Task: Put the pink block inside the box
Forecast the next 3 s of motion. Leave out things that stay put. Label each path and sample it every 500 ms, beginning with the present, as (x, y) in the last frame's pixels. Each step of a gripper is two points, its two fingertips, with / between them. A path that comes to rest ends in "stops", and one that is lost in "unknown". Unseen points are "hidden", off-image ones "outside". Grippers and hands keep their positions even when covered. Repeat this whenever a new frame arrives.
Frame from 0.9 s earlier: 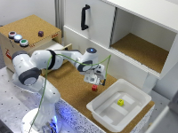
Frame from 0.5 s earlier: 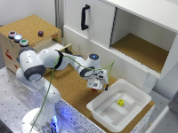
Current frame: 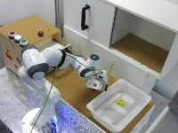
pink-red block: (95, 88) (94, 88) (99, 85) (105, 82) (108, 86) (112, 92) (115, 96)
gripper: (100, 85)/(90, 83) (99, 85)/(92, 83) (99, 84)/(95, 83) (108, 79)/(104, 78) (112, 85)/(109, 83) (115, 90)/(113, 88) (121, 94)/(118, 92)

